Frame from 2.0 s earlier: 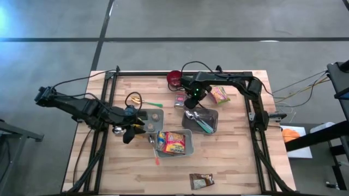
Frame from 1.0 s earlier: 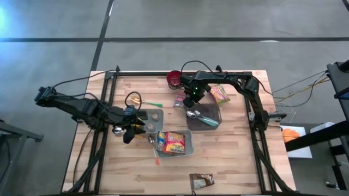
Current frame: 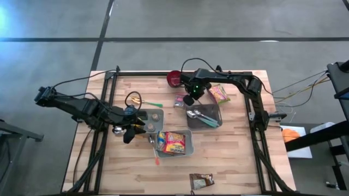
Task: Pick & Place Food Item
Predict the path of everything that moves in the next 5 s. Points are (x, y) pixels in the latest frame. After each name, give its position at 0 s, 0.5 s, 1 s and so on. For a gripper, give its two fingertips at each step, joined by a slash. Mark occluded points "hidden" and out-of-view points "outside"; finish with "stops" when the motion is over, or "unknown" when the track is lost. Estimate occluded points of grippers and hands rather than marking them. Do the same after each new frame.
robot's right gripper: (196, 100)/(196, 99) (196, 94)/(196, 94) (200, 92)/(200, 92) (203, 102)/(203, 102) (204, 113)/(205, 113) (203, 119)/(203, 119) (203, 121)/(203, 121) (203, 122)/(203, 122) (200, 124)/(201, 120) (198, 122)/(201, 115) (209, 101)/(214, 96)

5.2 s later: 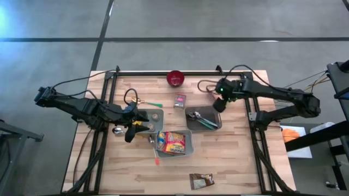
robot's right gripper: (217, 101)/(222, 95) (219, 102)/(222, 95) (218, 104)/(221, 96) (218, 100)/(218, 100) (218, 98)/(218, 98) (219, 95)/(219, 95) (218, 106)/(220, 103) (218, 108)/(226, 102) (217, 109)/(223, 105) (220, 107)/(221, 106) (221, 103)/(222, 103)

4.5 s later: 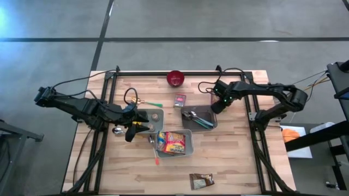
pink and green snack packet: (219, 97) (216, 94) (213, 90) (200, 110) (188, 129) (181, 141) (181, 143) stops
robot's right gripper: (220, 107)/(221, 106) (221, 103)/(222, 103) (213, 97)/(213, 97) (199, 118)/(199, 118) (188, 137)/(188, 137) (186, 143)/(186, 142) (186, 144)/(186, 144) (187, 145)/(187, 144) (190, 147)/(186, 140) (194, 145)/(189, 135) (187, 146)/(187, 144)

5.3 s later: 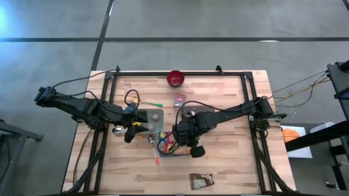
brown snack packet: (202, 181) (202, 181) (202, 181) (202, 181) (202, 181) (202, 181) (202, 181) (202, 181) (201, 181) (201, 180) (197, 165)
robot's right gripper: (188, 145)/(188, 145) (189, 144)/(189, 144) (189, 142)/(189, 141) (188, 141)/(188, 141) (194, 142)/(194, 142) (201, 161)/(201, 154) (203, 173)/(203, 161) (207, 186)/(206, 175) (208, 186)/(206, 176) (208, 181)/(208, 180) (205, 169)/(205, 168)

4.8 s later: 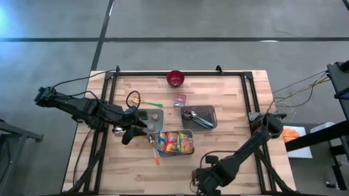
brown snack packet: (201, 178) (190, 145) (181, 125) (176, 124) (171, 122) (168, 123) (168, 123) (159, 122) (146, 122) (141, 125) (139, 127)
robot's left gripper: (147, 127)/(147, 134) (156, 126)/(158, 129) (163, 124)/(166, 125) (169, 122)/(172, 123) (170, 122)/(173, 123) (171, 124)/(172, 125) (171, 125)/(171, 125) (156, 122)/(156, 122) (142, 121)/(142, 121) (140, 123)/(140, 123) (139, 128)/(139, 128)
robot's right gripper: (208, 181)/(208, 180) (196, 146)/(196, 145) (186, 130)/(186, 128) (184, 127)/(185, 126) (179, 129)/(179, 128) (176, 130)/(176, 128) (175, 132)/(177, 126) (176, 130)/(179, 123) (178, 129)/(182, 122) (186, 126)/(191, 120) (187, 127)/(191, 120)

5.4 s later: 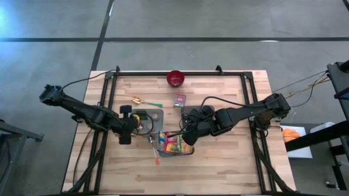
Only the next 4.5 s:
robot's left gripper: (136, 125)/(136, 125) (137, 126)/(137, 126) (138, 129)/(138, 129) (139, 130)/(139, 130) (139, 129)/(139, 130) (139, 127)/(139, 133) (141, 121)/(141, 129) (137, 117)/(139, 124) (126, 125)/(127, 133) (123, 132)/(125, 139)

